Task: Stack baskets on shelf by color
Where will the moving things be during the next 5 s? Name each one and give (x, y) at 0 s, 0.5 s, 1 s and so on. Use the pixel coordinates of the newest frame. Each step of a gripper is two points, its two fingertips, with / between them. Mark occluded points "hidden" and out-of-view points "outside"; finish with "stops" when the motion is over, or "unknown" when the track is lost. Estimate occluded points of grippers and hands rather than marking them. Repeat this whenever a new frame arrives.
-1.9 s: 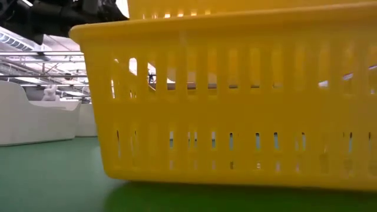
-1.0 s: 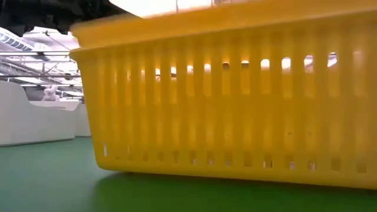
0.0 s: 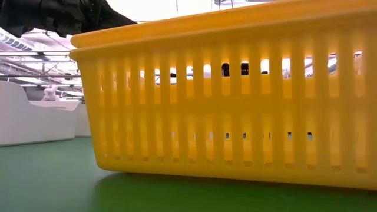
yellow slotted basket: (234, 103) (234, 103) (236, 103) (239, 103) (242, 103) (126, 37) (34, 10) (4, 20) (9, 52) (15, 53) (33, 58)
yellow slotted basket: (234, 90) (234, 90) (236, 90) (239, 90) (242, 90) (128, 29) (33, 5) (3, 16) (8, 47) (15, 47) (35, 50)
robot's left gripper: (144, 31)/(143, 25) (142, 29)/(140, 22) (141, 29)/(139, 22) (139, 27)/(137, 20) (139, 28)/(137, 21) (119, 13)/(117, 6) (106, 10)/(102, 4) (102, 14)/(99, 8) (102, 15)/(100, 9) (100, 20)/(97, 14) (82, 33)/(77, 26)
robot's right gripper: outside (237, 17)/(235, 26) (228, 51)/(225, 55) (238, 77)/(237, 87) (232, 107)/(232, 115) (131, 55)/(131, 55) outside outside outside outside outside

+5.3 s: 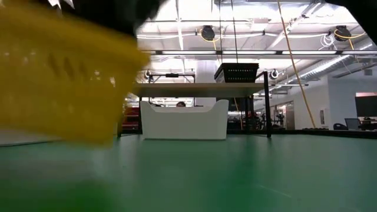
yellow slotted basket: (56, 82) (61, 26) hidden hidden (91, 13) (187, 100) (191, 114) (191, 117) stops
yellow slotted basket: (59, 72) (61, 20) hidden hidden (92, 7) (188, 93) (191, 107) (191, 110) stops
robot's left gripper: (73, 37)/(67, 29) (68, 29)/(61, 18) (35, 28)/(24, 14) (27, 25)/(16, 12) outside outside outside outside outside outside outside
robot's right gripper: (46, 73)/(46, 73) outside outside outside outside (168, 99)/(168, 99) (182, 65)/(183, 72) (224, 44)/(224, 55) (242, 2)/(236, 17) (231, 29)/(226, 42) (232, 20)/(226, 34)

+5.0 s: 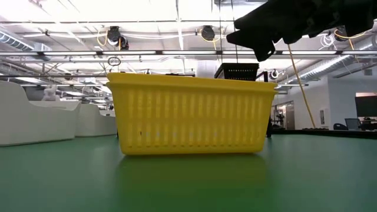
yellow slotted basket: (191, 117) (191, 117) (191, 117) (191, 117) (191, 117) (191, 117) (185, 117) stops
yellow slotted basket: (191, 110) (191, 110) (191, 110) (191, 110) (191, 110) (191, 110) (185, 110) stops
yellow slotted basket: hidden hidden hidden hidden (165, 37) (181, 42) (182, 61) (183, 94) (183, 101) stops
robot's left gripper: outside outside outside (72, 9)/(72, 9) (157, 19)/(157, 19) (176, 31)/(176, 31) (180, 51)/(180, 49) (169, 42)/(169, 23) (115, 25)/(115, 16) (90, 42)/(92, 36) (96, 50)/(98, 46)
robot's right gripper: (232, 20)/(226, 34) (232, 20)/(226, 34) (236, 21)/(229, 36) (237, 25)/(230, 40) (241, 38)/(234, 51) (245, 49)/(238, 60) (245, 48)/(238, 59) (244, 46)/(237, 58) (228, 40)/(223, 51) (184, 65)/(188, 68) (190, 97)/(192, 98)

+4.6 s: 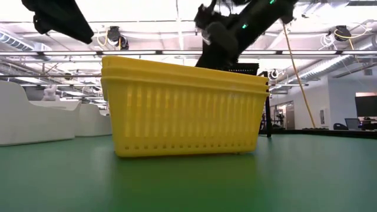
yellow slotted basket: (183, 117) (183, 117) (183, 117) (208, 105) (171, 71) (189, 31) (188, 32) (184, 50) (191, 63) (195, 68) (193, 70)
yellow slotted basket: (183, 110) (183, 110) (183, 110) (210, 98) (172, 67) (190, 27) (188, 29) (184, 47) (192, 60) (195, 65) (193, 68)
yellow slotted basket: (183, 101) (183, 101) (183, 101) (213, 91) (173, 62) (191, 24) (189, 25) (184, 43) (192, 57) (196, 62) (193, 65)
robot's left gripper: (92, 41)/(93, 35) (94, 54)/(97, 50) (92, 55)/(94, 51) (91, 57)/(94, 52) (120, 17)/(121, 11) outside outside (152, 9)/(156, 11) outside outside outside
robot's right gripper: (187, 78)/(191, 79) (189, 95)/(192, 96) (181, 79)/(175, 84) (193, 120)/(188, 120) (184, 71)/(185, 71) (213, 46)/(213, 46) (192, 19)/(193, 19) (197, 50)/(198, 50) (206, 61)/(206, 61) (209, 68)/(209, 68) (204, 62)/(210, 65)

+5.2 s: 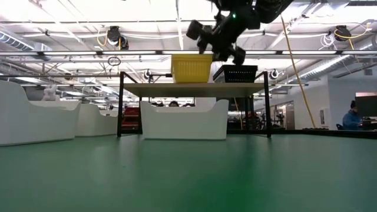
robot's left gripper: outside outside outside outside (129, 27)/(133, 27) (153, 56)/(157, 56) (169, 78)/(172, 78) (174, 75)/(178, 75) (174, 74)/(177, 74) (144, 45)/(146, 44) (93, 59)/(94, 59)
robot's right gripper: (201, 54)/(209, 59) (184, 51)/(189, 50) (189, 64)/(191, 63) (191, 60)/(194, 59) (215, 17)/(218, 17) (257, 54)/(257, 54) (258, 70)/(258, 70) (252, 72)/(252, 72) (251, 70)/(251, 70) (257, 35)/(257, 35) (256, 5)/(256, 5)

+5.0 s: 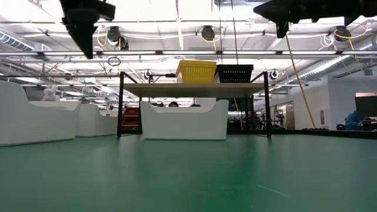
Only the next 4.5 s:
white plastic bin: (81, 120) (81, 120) (81, 120) (80, 120) (79, 120) (73, 120) (68, 120) (65, 94) (49, 66) (28, 64)
robot's left gripper: (93, 59)/(94, 59) (92, 82)/(92, 83) (82, 106)/(80, 108) (83, 109)/(83, 109) (89, 98)/(89, 97) (82, 107)/(83, 108) (85, 107)/(85, 107) (84, 75)/(84, 75) (42, 28)/(42, 28) outside
robot's right gripper: (256, 5)/(256, 5) outside outside outside outside outside outside outside (256, 2)/(256, 2) (256, 2)/(256, 2)

